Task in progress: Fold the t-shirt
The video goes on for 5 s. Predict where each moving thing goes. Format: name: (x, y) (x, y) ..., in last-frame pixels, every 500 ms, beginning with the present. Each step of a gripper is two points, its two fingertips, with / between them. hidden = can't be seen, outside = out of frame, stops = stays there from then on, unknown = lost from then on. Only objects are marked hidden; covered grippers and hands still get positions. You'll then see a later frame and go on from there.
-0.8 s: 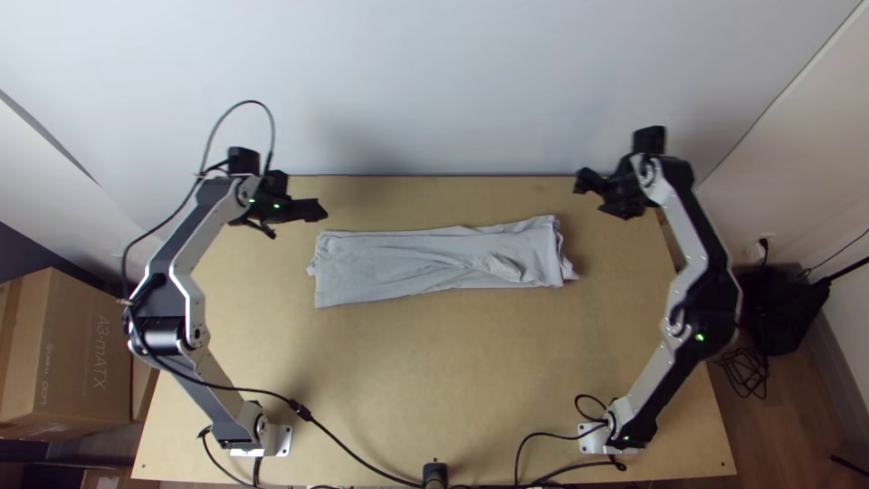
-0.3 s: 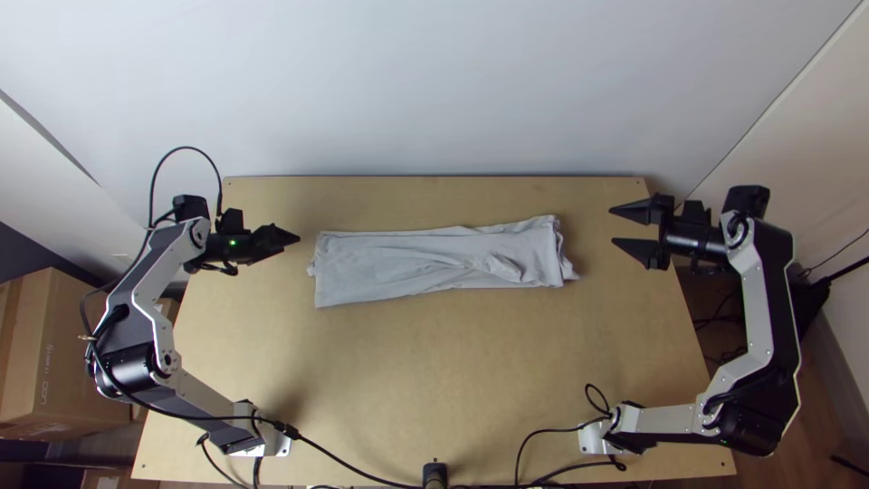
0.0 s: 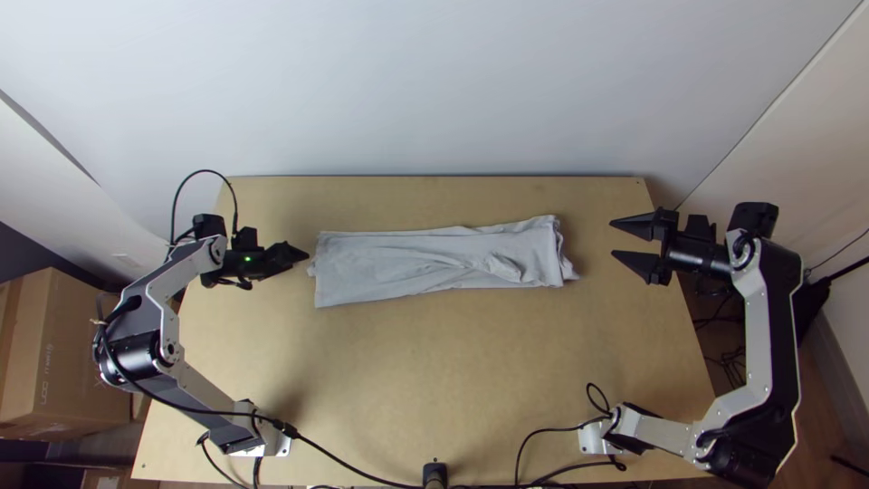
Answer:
light grey t-shirt: (441, 261) (441, 261) (392, 266) (371, 267) (350, 267) (348, 266) (365, 264) stops
robot's left gripper: (293, 265)/(312, 255) (323, 265)/(346, 260) (269, 279)/(294, 268) (175, 285)/(211, 278) (203, 225)/(245, 241) (290, 207)/(323, 232) (368, 213)/(398, 237) (428, 233)/(458, 253) (357, 158)/(402, 167) (222, 173)/(270, 168) (188, 182)/(238, 175)
robot's right gripper: (608, 219)/(610, 252) (599, 230)/(606, 259) (594, 244)/(613, 269) (592, 255)/(621, 275) (604, 261)/(636, 280) (611, 266)/(642, 286) (612, 277)/(644, 298) (585, 293)/(616, 308) (517, 256)/(546, 263) (430, 238)/(459, 238) (398, 247)/(426, 244)

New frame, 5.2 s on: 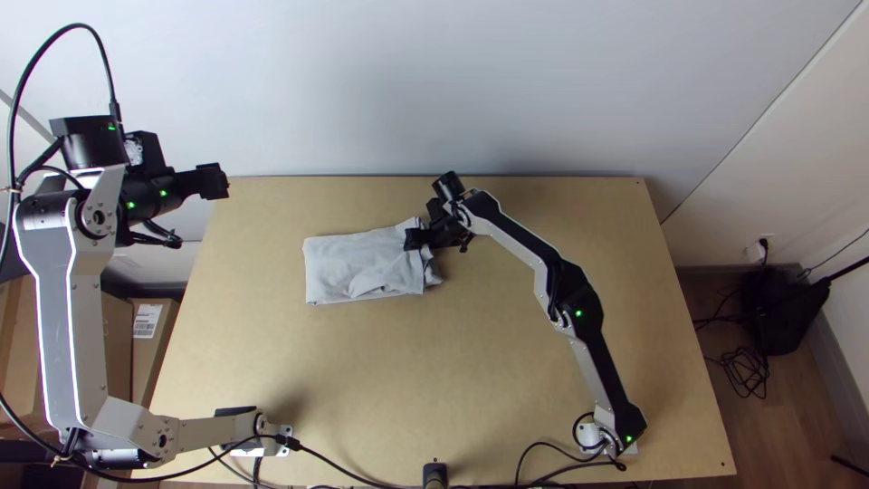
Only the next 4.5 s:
light grey t-shirt: (369, 264) (369, 264) (420, 254) (550, 220) (596, 216) (615, 215) stops
robot's left gripper: (181, 183)/(232, 176) (180, 182)/(230, 175) (172, 175)/(223, 167) (179, 174)/(227, 167) (187, 173)/(233, 167) (179, 162)/(225, 154) (126, 196)/(183, 187) (155, 276)/(206, 265) (192, 293)/(237, 285) (204, 304)/(247, 295)
robot's right gripper: (403, 247)/(431, 245) (406, 250)/(430, 256) (454, 242)/(476, 253) (587, 216)/(601, 237) (648, 213)/(658, 238) (711, 195)/(735, 218) (770, 127)/(843, 139) (721, 247)/(803, 250) (625, 279)/(677, 281) (607, 292)/(649, 297)

